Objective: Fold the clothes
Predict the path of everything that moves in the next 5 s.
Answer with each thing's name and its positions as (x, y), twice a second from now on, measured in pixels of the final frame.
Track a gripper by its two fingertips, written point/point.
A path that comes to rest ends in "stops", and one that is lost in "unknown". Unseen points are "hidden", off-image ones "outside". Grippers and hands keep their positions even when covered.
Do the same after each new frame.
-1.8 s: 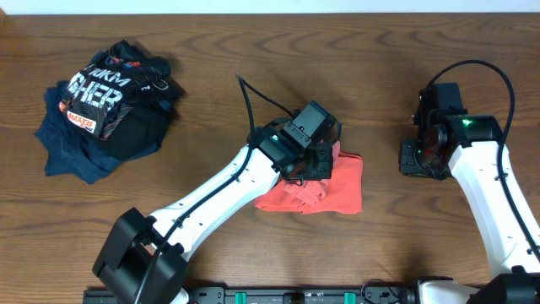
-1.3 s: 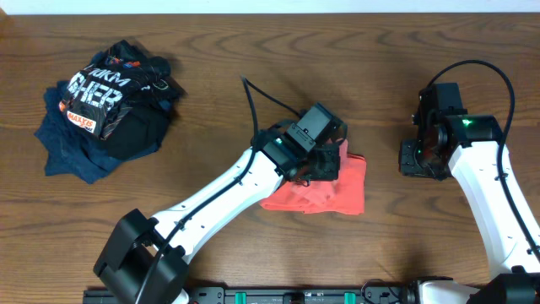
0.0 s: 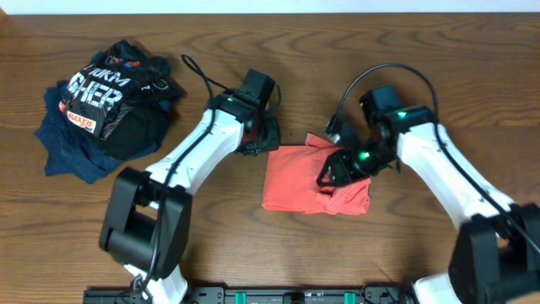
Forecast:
coral red T-shirt: (316, 178) (316, 178) (316, 178) (316, 178) (330, 171) (333, 165) (333, 165) (333, 165) (334, 169) (271, 133) (165, 68)
robot's left gripper: (262, 144)/(276, 142) (264, 151)/(277, 149) (275, 124)/(289, 125) (279, 130)/(294, 132) (268, 177)/(269, 177) (270, 158)/(283, 160) (291, 118)/(319, 128) (306, 133)/(331, 142) (336, 161)/(338, 161) (267, 113)/(269, 114) (141, 61)/(144, 61)
robot's right gripper: (320, 185)/(331, 182) (388, 200)/(403, 200) (349, 166)/(363, 166) (328, 194)/(340, 194) (356, 177)/(370, 177) (360, 157)/(376, 154) (377, 142)/(403, 136) (378, 150)/(404, 144) stops

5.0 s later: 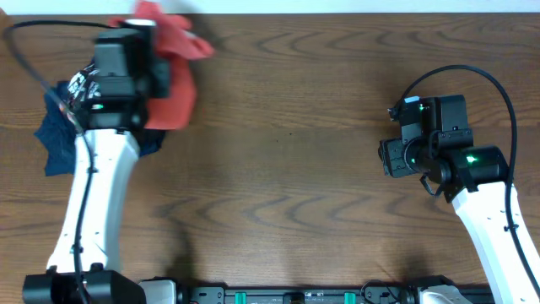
coral red T-shirt: (165, 68) (118, 84) (96, 93) (89, 96) stops
robot's left gripper: (141, 61)/(144, 61) (65, 80)/(69, 79) (30, 97)/(69, 76) (131, 108)/(179, 107) (100, 161)/(162, 159) (101, 186)/(162, 183) (111, 205)/(169, 202) stops
robot's right gripper: (380, 151)/(406, 145) (380, 152)/(407, 146) (375, 136)/(411, 131) (405, 93)/(451, 97) (445, 131)/(498, 144) (425, 180)/(474, 194) (420, 200)/(467, 214) (402, 173)/(452, 170) (389, 175)/(437, 169) stops

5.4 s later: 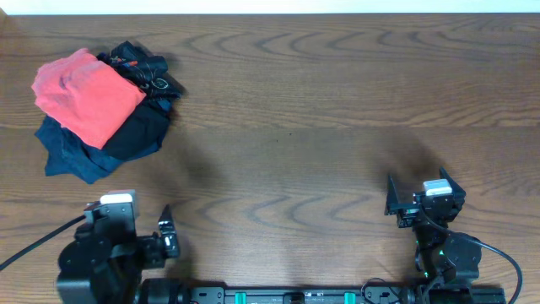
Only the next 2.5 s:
robot's left gripper: (118, 210)/(173, 208) (141, 180)/(189, 180) (147, 171)/(193, 171) stops

